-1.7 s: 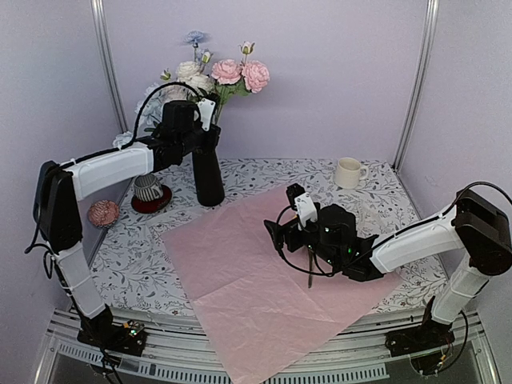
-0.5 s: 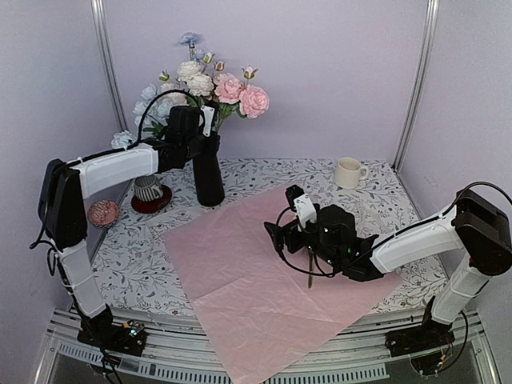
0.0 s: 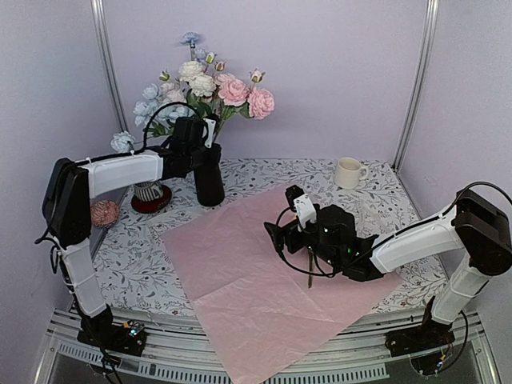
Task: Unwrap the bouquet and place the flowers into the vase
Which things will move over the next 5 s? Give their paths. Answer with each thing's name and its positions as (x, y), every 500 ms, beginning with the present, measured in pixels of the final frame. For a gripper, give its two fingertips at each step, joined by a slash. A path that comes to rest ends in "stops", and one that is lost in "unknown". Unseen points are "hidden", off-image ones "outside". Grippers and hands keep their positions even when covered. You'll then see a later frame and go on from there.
yellow flower sprig: (309, 239) (309, 239) (309, 239) (309, 239) (309, 239) (309, 239) (307, 239) (298, 218) (288, 197) (282, 184) (282, 183)
robot's left gripper: (208, 149)/(217, 151) (199, 151)/(221, 157) (186, 172)/(213, 181) (189, 198)/(216, 210) (190, 201)/(217, 210) (193, 201)/(218, 211) (200, 203)/(222, 214) (211, 202)/(228, 216) (232, 196)/(245, 207) (262, 196)/(274, 209) (283, 199)/(294, 209)
robot's right gripper: (266, 224)/(294, 208) (266, 225)/(294, 209) (269, 222)/(298, 207) (290, 227)/(319, 227) (302, 247)/(324, 248) (305, 253)/(315, 254) (307, 254)/(309, 254) (294, 208)/(296, 208) (290, 217)/(291, 217) (288, 214)/(288, 213) (286, 217)/(287, 216)

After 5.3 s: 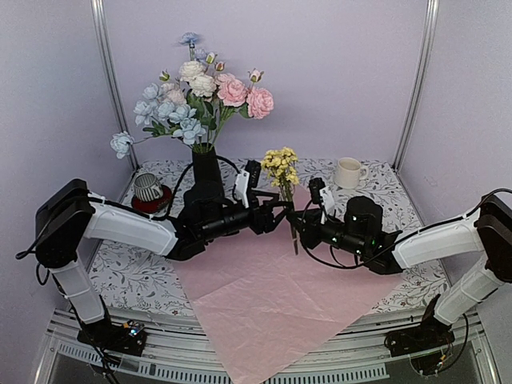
yellow flower sprig: (283, 182) (285, 184) (284, 185) (221, 133) (198, 109) (203, 113) (207, 126) (206, 139) (210, 137) (214, 134) (210, 137)
robot's left gripper: (279, 197)/(292, 205) (285, 197)/(294, 202) (286, 202)/(288, 203) (219, 146)/(222, 147) (196, 122)/(201, 125) (206, 119)/(211, 122) (205, 135)/(209, 138) (202, 148)/(206, 151) (202, 145)/(209, 148) (201, 144)/(210, 147) (197, 150)/(209, 154)

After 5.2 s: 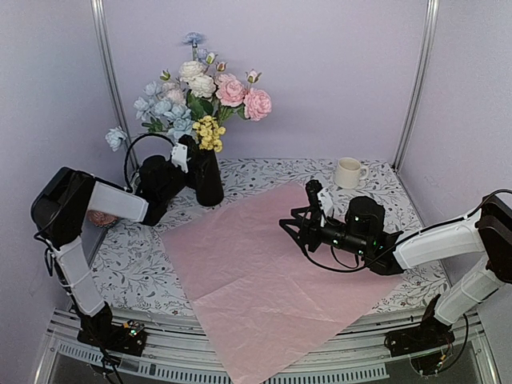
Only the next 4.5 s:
robot's left gripper: (195, 157)/(208, 161) (189, 191)/(203, 197) (165, 189)/(189, 195) (121, 193)/(151, 194) (113, 206)/(142, 205) (120, 196)/(147, 198) stops
robot's right gripper: (281, 222)/(291, 213) (283, 221)/(294, 211) (308, 209)/(324, 202) (389, 181)/(419, 189) (388, 208)/(418, 206) (388, 189)/(416, 189) (387, 200)/(414, 199) stops

